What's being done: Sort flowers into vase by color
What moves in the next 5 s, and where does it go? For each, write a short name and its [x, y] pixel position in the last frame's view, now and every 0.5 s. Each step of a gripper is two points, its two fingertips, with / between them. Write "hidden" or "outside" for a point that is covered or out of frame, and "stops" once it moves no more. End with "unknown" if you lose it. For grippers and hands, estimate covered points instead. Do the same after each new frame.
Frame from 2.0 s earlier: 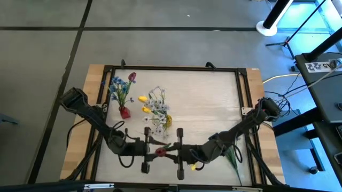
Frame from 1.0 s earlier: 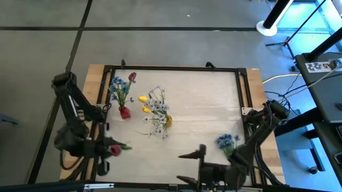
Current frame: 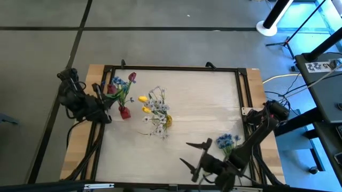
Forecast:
red tulip: [114, 95] [117, 95] [119, 92] [122, 91] [125, 89] stops
blue flower bunch: [229, 151] [229, 151] [229, 151] [229, 151] [229, 151] [229, 151] [229, 151] [221, 152] [189, 153] [174, 167] [167, 164]
robot's left gripper: [120, 96]/[120, 96] [124, 101]/[124, 101] [121, 94]/[122, 96] [121, 95]/[123, 99] [123, 102]/[124, 106] [108, 143]/[104, 146] [122, 150]/[118, 156] [126, 164]/[123, 169] [140, 154]/[139, 162] [156, 153]/[156, 161] [167, 151]/[166, 160]
robot's right gripper: [180, 158]/[186, 143] [174, 154]/[180, 140] [169, 146]/[173, 133] [170, 147]/[175, 134] [171, 147]/[175, 134] [218, 145]/[228, 138] [222, 154]/[231, 148] [216, 149]/[216, 149] [185, 157]/[185, 156] [175, 170]/[174, 170] [166, 165]/[166, 165]

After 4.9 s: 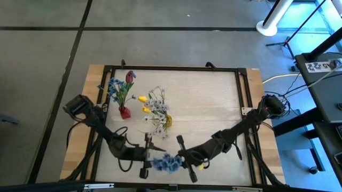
red tulip: [126, 89] [126, 89] [126, 89] [126, 89] [126, 89] [126, 89] [126, 89] [127, 90] [128, 92] [130, 98] [132, 98]
blue flower bunch: [167, 164] [170, 165] [171, 165] [167, 161] [162, 156] [115, 151] [114, 97] [114, 88] [117, 92] [119, 96] [121, 98]
red vase: [125, 113] [125, 113] [125, 113] [125, 113] [125, 113] [125, 113] [125, 113] [125, 113] [125, 116] [126, 120] [126, 122]
red tulip: [128, 85] [128, 85] [128, 85] [128, 85] [128, 85] [128, 85] [128, 85] [129, 86] [131, 88] [134, 93] [135, 94]
blue flower bunch: [117, 91] [117, 91] [117, 91] [117, 91] [117, 91] [117, 91] [117, 91] [120, 92] [126, 94] [130, 101] [129, 102]
robot's left gripper: [165, 153]/[164, 162] [168, 152]/[167, 161] [165, 156]/[165, 165] [175, 143]/[175, 150] [174, 148]/[174, 148] [128, 141]/[128, 141] [125, 94]/[125, 94] [123, 89]/[123, 89] [127, 98]/[128, 98] [127, 104]/[130, 108] [127, 103]/[130, 108]
robot's right gripper: [166, 165]/[166, 165] [165, 161]/[165, 161] [167, 160]/[167, 160] [164, 152]/[164, 152] [167, 160]/[166, 148] [185, 177]/[186, 160] [184, 167]/[188, 151] stops

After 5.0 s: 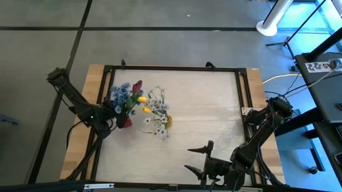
red tulip: [132, 98] [130, 105] [128, 111] [124, 116] [122, 117] [123, 117] [126, 111] [129, 104] [132, 110] [135, 115] [136, 117]
blue flower bunch: [121, 98] [118, 102] [116, 106] [115, 109] [115, 110] [116, 109] [115, 106] [115, 104] [119, 106] [122, 108] [121, 110]
red vase: [126, 122] [126, 124] [126, 126] [124, 129] [122, 129] [124, 126] [128, 122] [133, 119] [133, 124] [133, 128] [133, 130]
red tulip: [135, 94] [134, 100] [134, 106] [131, 112] [129, 114] [130, 113] [130, 106] [130, 99] [135, 104] [139, 110] [139, 111]
blue flower bunch: [129, 102] [130, 107] [130, 111] [128, 113] [127, 113] [127, 111] [130, 105] [134, 100] [133, 104] [131, 108] [132, 110]
robot's left gripper: [127, 103]/[130, 107] [127, 108]/[129, 112] [126, 111]/[128, 117] [124, 112]/[126, 119] [123, 115]/[124, 120] [125, 115]/[125, 115] [128, 111]/[128, 111] [130, 108]/[130, 108] [133, 110]/[135, 114] [133, 110]/[135, 115] [131, 112]/[132, 117]

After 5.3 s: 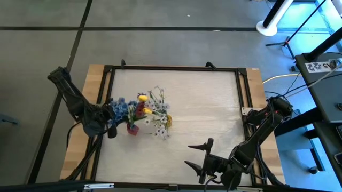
robot's left gripper: [129, 114]/[130, 119] [122, 116]/[123, 121] [109, 122]/[110, 126] [102, 131]/[104, 134] [110, 124]/[111, 126] [118, 125]/[118, 125] [122, 125]/[122, 125] [118, 142]/[118, 142] [120, 140]/[120, 140] [122, 140]/[122, 140] [128, 130]/[128, 130]
robot's right gripper: [185, 161]/[188, 146] [185, 161]/[188, 146] [186, 160]/[189, 146] [187, 156]/[191, 142] [188, 158]/[192, 143] [190, 156]/[194, 142] [192, 158]/[196, 142] [192, 159]/[196, 143] [186, 140]/[188, 135] [183, 140]/[183, 140] [192, 112]/[192, 112]

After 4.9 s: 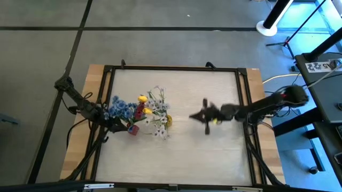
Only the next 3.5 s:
robot's right gripper: [189, 120]/[189, 120] [209, 106]/[209, 106] [215, 106]/[215, 106] [215, 113]/[215, 113] stops

